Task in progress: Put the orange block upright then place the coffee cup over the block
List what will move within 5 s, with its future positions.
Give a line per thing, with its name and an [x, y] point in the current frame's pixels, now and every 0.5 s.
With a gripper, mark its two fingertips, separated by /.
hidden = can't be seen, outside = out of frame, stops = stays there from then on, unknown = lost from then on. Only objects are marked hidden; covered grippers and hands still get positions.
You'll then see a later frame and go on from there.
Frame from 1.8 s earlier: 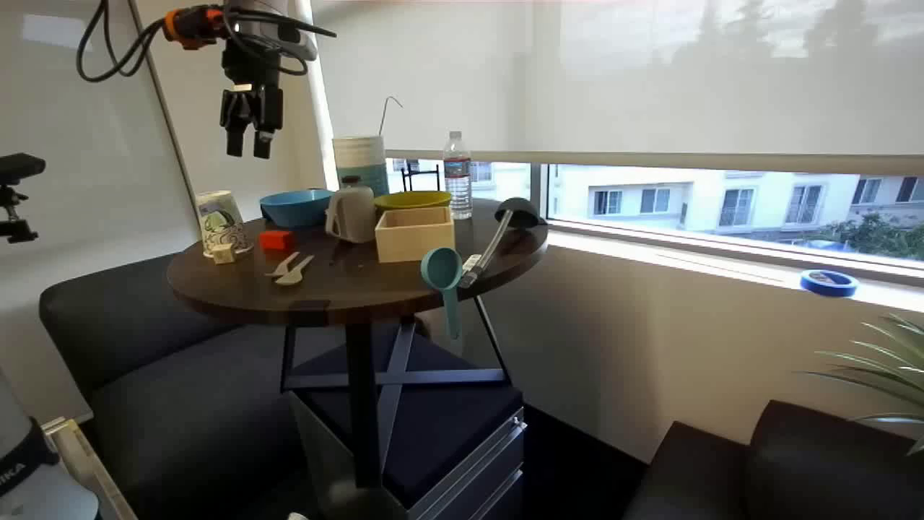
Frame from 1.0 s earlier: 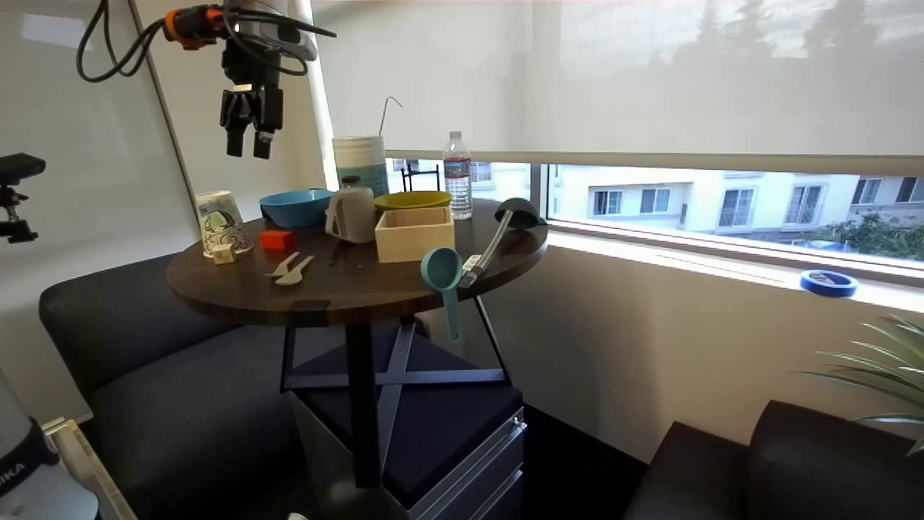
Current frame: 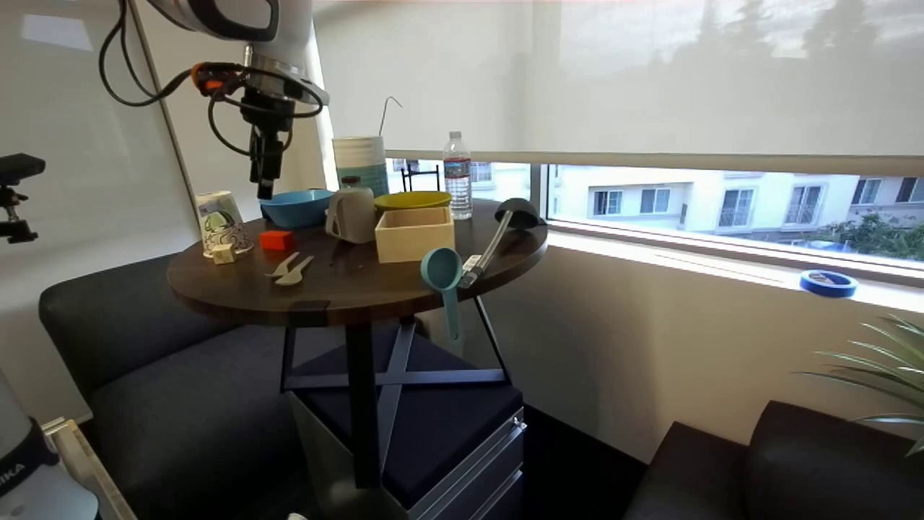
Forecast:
orange block: [276, 240] [276, 240] [276, 240] [276, 240] [276, 240] [276, 239] [278, 234] [281, 227] [295, 220] [306, 216] [312, 216]
gripper: [265, 198]/[258, 184] [275, 219]/[284, 201] [275, 228]/[292, 211] [276, 240]/[297, 224] [277, 246]/[301, 230] [286, 244]/[298, 236] [288, 242]/[298, 235] [294, 225]/[300, 219] [302, 209]/[303, 203] [318, 206]/[313, 200] [321, 205]/[314, 200]

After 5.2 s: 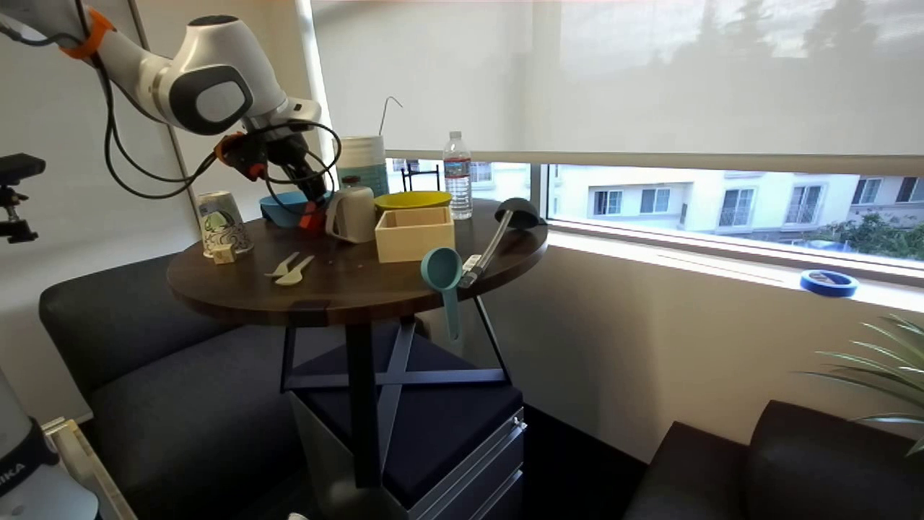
orange block: [313, 217] [314, 216] [304, 212] [299, 212] [299, 215] [299, 218] [299, 221] [296, 225] stops
gripper: [322, 207]/[314, 201] [324, 204]/[315, 199] [312, 200]/[303, 195] [310, 204]/[300, 198] [309, 206]/[298, 201] [305, 205]/[293, 200] [306, 213]/[293, 209] [305, 213]/[291, 210] [308, 220]/[280, 215] [307, 192]/[267, 188] [275, 165]/[236, 155]

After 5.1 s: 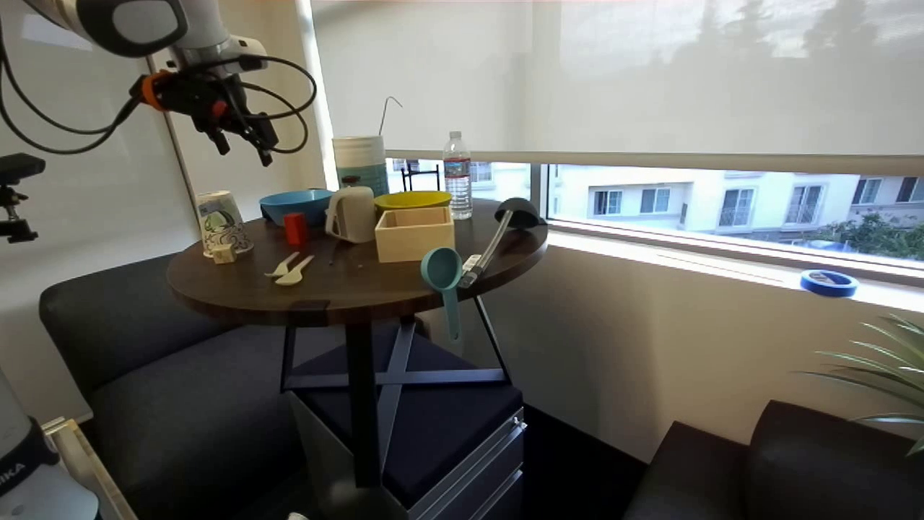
patterned paper coffee cup: [222, 222] [222, 222] [222, 222] [226, 222] [238, 202] [256, 191] [275, 181] [280, 179] [281, 178] [277, 174] [275, 173]
gripper: [266, 164]/[227, 154] [245, 184]/[206, 178] [245, 194]/[205, 191] [240, 201]/[213, 199] [248, 180]/[226, 180] [267, 160]/[247, 161] [282, 154]/[265, 156] stops

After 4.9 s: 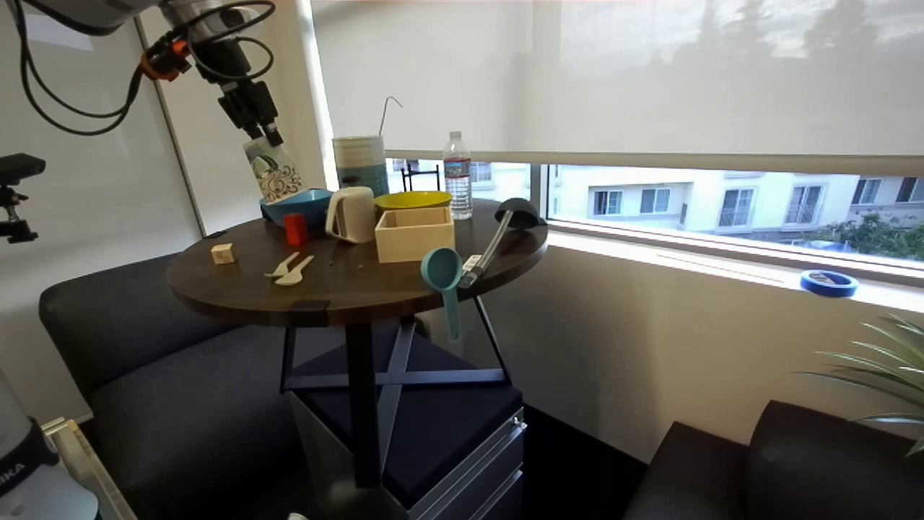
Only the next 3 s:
patterned paper coffee cup: [273, 169] [282, 184] [284, 199] [282, 214] stops
gripper: [278, 144]/[265, 146] [286, 159]/[272, 159] [289, 175]/[274, 174] [288, 193]/[272, 191] [288, 191]/[267, 190] [288, 161]/[254, 164] [261, 132]/[223, 138]

